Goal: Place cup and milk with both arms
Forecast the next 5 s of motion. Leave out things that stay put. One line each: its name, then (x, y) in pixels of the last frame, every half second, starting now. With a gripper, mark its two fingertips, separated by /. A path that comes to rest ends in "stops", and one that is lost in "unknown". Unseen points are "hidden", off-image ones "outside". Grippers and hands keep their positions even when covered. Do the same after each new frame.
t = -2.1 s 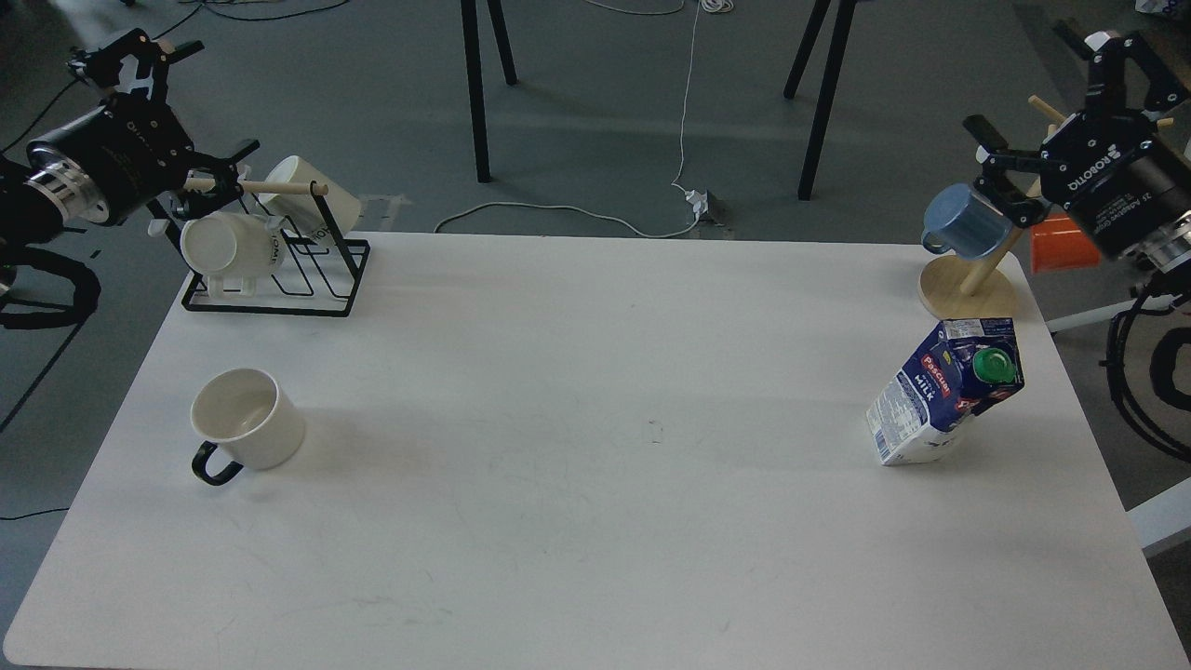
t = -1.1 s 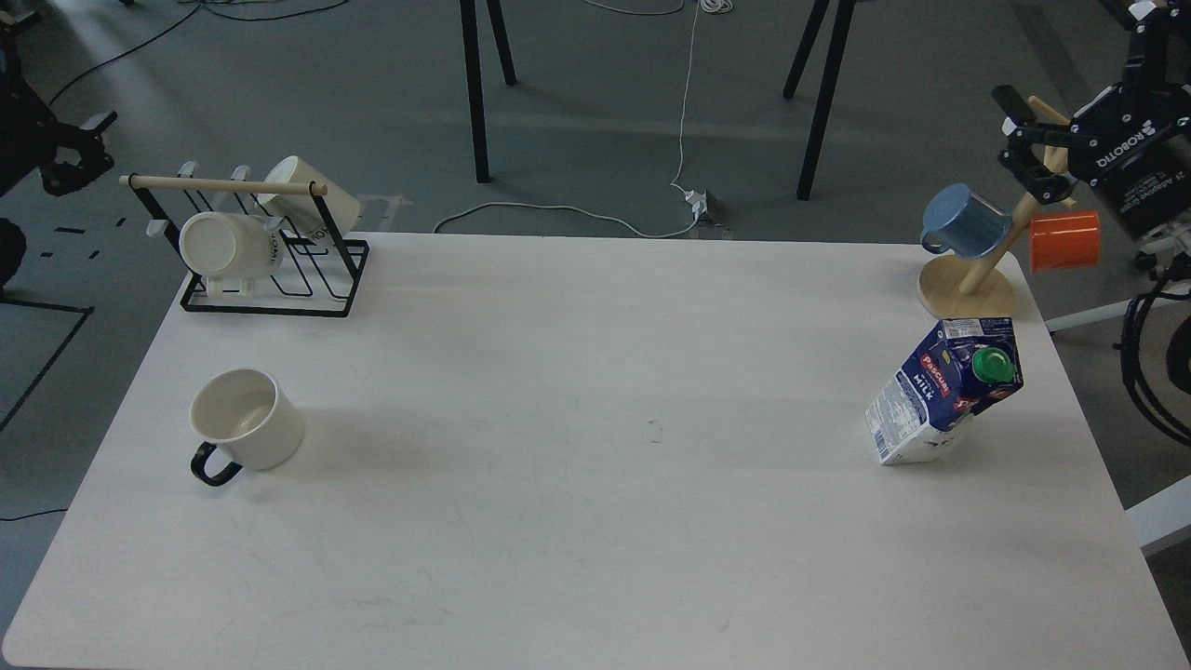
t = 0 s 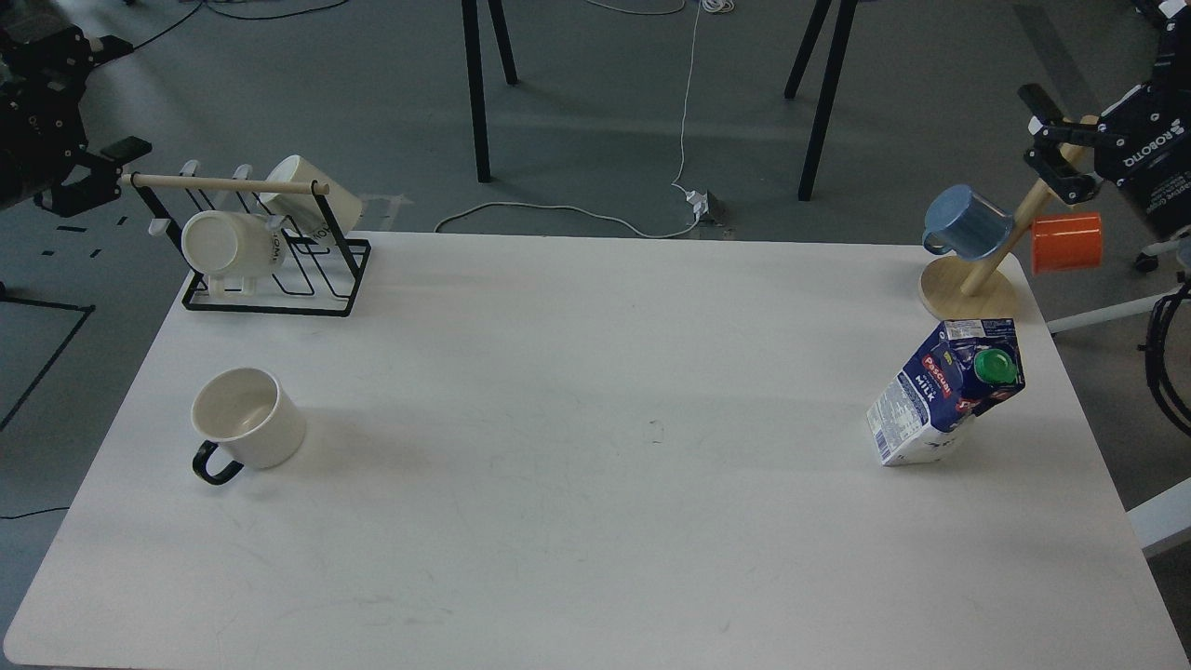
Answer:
white mug with black handle: (247, 421) (247, 421) (247, 421) (247, 421) (247, 421) (247, 421) (247, 421) (273, 399) (309, 368) (447, 397) (606, 483)
robot's left gripper: (124, 72)/(143, 163) (188, 24)/(190, 105) (253, 89)/(235, 130) (268, 297)/(213, 297) (215, 372)/(150, 365) (242, 396)/(180, 393) (246, 408)/(187, 409) (229, 430)/(229, 430) (237, 372)/(237, 372) (484, 348)/(484, 348) (589, 453)/(589, 453)
robot's right gripper: outside/(1016, 85) (1116, 12)/(1020, 101) (1119, 33)/(1027, 119) (1116, 42)/(1024, 126) (1112, 53)/(1022, 136) (1110, 58)/(1021, 140) (1112, 61)/(1023, 143) (1111, 67)/(1023, 148) (1107, 79)/(1021, 159) (1134, 76)/(1044, 152) (1168, 70)/(1069, 143)

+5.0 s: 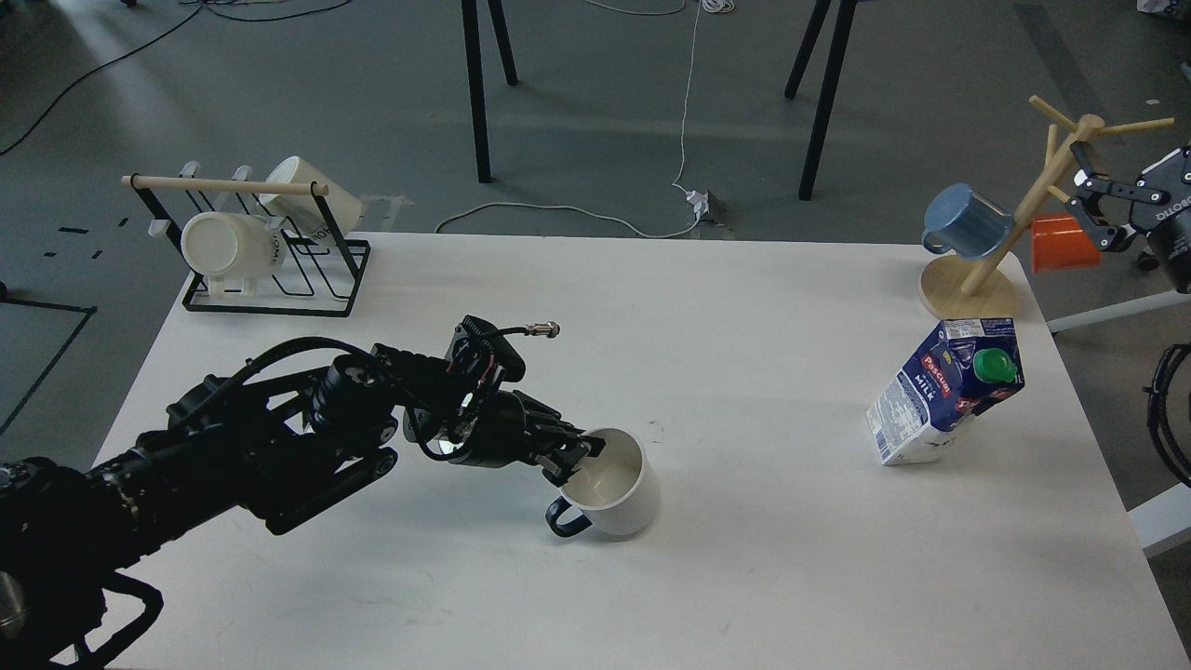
white mug with black handle: (607, 484) (603, 477) (623, 487) (633, 491) stops
blue and white milk carton: (944, 391) (944, 391) (944, 391) (944, 391) (944, 391) (944, 391) (944, 391) (944, 391) (944, 391) (940, 391) (874, 404)
robot's left gripper: (590, 453)/(590, 453) (583, 462)/(571, 451) (634, 423)/(592, 400) (279, 85)/(297, 153) (124, 112)/(199, 180) (150, 155)/(216, 221) (153, 184)/(216, 248) (154, 193)/(216, 256) (166, 200)/(225, 263) (176, 211)/(233, 273) (194, 226)/(244, 289)
robot's right gripper: (1168, 70)/(1069, 143) (1167, 76)/(1069, 149) (1170, 81)/(1072, 152) outside outside (1127, 453)/(1038, 486) (1000, 442)/(921, 471) (963, 437)/(884, 454) (977, 428)/(897, 439) (955, 389)/(889, 395) (908, 394)/(883, 396)

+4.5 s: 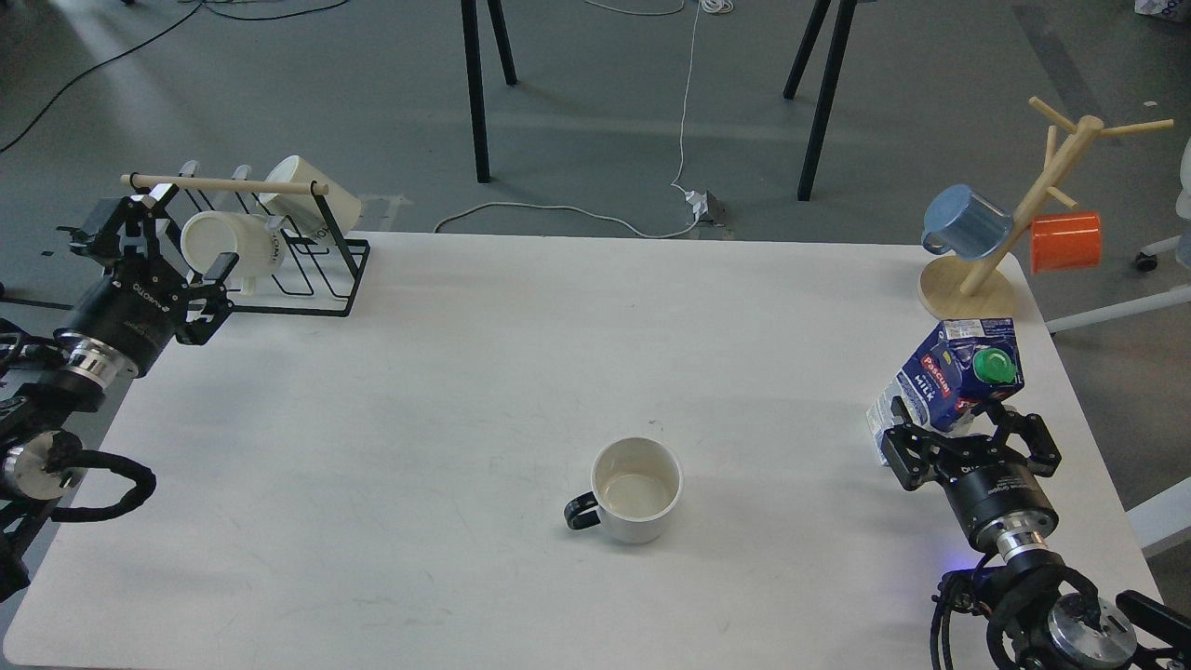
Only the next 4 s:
blue and white milk carton: (944, 391) (877, 404) (810, 416) (772, 442) (764, 456) stops
robot's left gripper: (175, 210)/(233, 272) (194, 226)/(244, 289) (195, 229)/(245, 292) (194, 230)/(244, 293) (195, 236)/(244, 298) (194, 235)/(243, 298) (204, 240)/(249, 303) (204, 240)/(249, 303) (225, 257)/(259, 320)
robot's right gripper: (962, 391)/(890, 398) (911, 393)/(885, 395) (817, 400)/(792, 406) (774, 448)/(750, 456) (769, 454)/(739, 466) (776, 459)/(726, 480) (806, 484)/(733, 516) (894, 546)/(820, 584) (1134, 260)/(1035, 318)

